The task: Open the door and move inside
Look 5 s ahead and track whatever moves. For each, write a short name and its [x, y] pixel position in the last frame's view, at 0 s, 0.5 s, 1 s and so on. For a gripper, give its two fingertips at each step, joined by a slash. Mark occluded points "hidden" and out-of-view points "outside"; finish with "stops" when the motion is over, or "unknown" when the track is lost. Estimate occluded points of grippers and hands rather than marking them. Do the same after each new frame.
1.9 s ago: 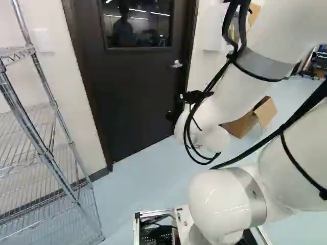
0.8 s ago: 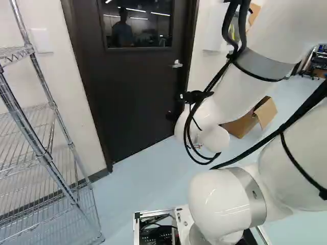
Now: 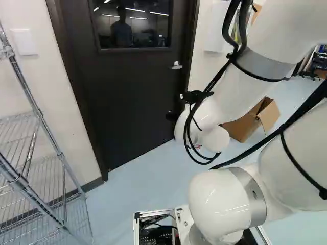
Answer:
dark door with window: [133, 72] [127, 76] [122, 79] [116, 83] [112, 85] [109, 87] stops
robot's right gripper: [169, 111]/[191, 110] [169, 111]/[191, 110] [169, 111]/[191, 110] [169, 111]/[191, 110] [169, 111]/[191, 110] [169, 111]/[191, 110] [169, 109]/[190, 108] [169, 103]/[191, 102] [172, 95]/[193, 94] [172, 88]/[193, 86] [170, 83]/[190, 77]

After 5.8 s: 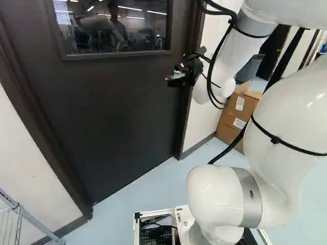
robot's right gripper: [165, 78]/[181, 66] [162, 79]/[175, 66] [161, 83]/[174, 71] [159, 89]/[172, 78] [159, 95]/[171, 84] [160, 98]/[173, 87] [160, 95]/[174, 84] [162, 91]/[177, 80] [164, 84]/[179, 73] [164, 79]/[179, 68] [163, 83]/[178, 73]

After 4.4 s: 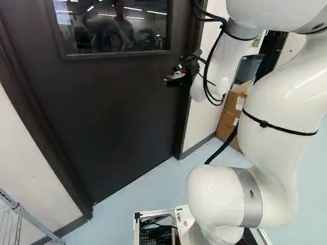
dark door with window: [109, 87] [109, 87] [109, 87] [109, 87] [108, 86] [108, 86] [108, 86] [107, 86] [104, 85] [102, 84] [99, 83]
robot's right gripper: [164, 78]/[179, 68] [164, 82]/[178, 72] [163, 87]/[177, 77] [165, 92]/[179, 83] [165, 94]/[179, 85] [165, 94]/[179, 85] [163, 92]/[176, 83] [157, 88]/[169, 79] [152, 86]/[164, 77] [148, 85]/[159, 76] [144, 84]/[155, 75]

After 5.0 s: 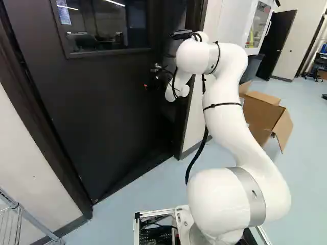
dark door with window: [99, 83] [99, 83] [99, 83] [99, 83] [99, 83] [99, 83] [97, 83] [93, 82] [90, 81] stops
robot's right gripper: [144, 84]/[155, 75] [144, 85]/[155, 76] [142, 86]/[155, 77] [137, 87]/[150, 78] [132, 87]/[146, 78] [125, 88]/[139, 79] [123, 86]/[137, 77] [122, 84]/[135, 75] [121, 84]/[134, 75] [121, 85]/[134, 77] [122, 86]/[137, 78]

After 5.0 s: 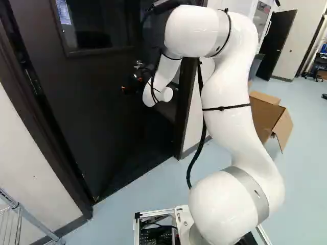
dark door with window: [89, 81] [89, 81] [89, 81] [89, 81] [89, 81] [89, 81] [88, 82] [85, 84] [84, 86] [85, 89] [86, 91]
robot's right gripper: [122, 86]/[137, 78] [128, 87]/[143, 79] [137, 88]/[154, 83] [146, 91]/[164, 87] [151, 93]/[170, 90] stops

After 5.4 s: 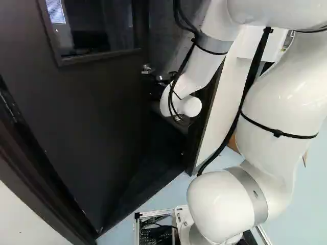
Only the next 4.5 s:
dark door with window: [86, 93] [86, 96] [86, 98] [86, 101] [86, 101] [86, 101] [86, 101] [84, 100] [80, 99] [77, 98]
robot's right gripper: [151, 94]/[170, 90] [151, 94]/[170, 90] [151, 94]/[170, 90] [150, 93]/[169, 90] [147, 92]/[166, 89] [143, 92]/[162, 90] [140, 94]/[159, 93] [136, 95]/[155, 95] [129, 95]/[149, 96] [121, 96]/[141, 96]

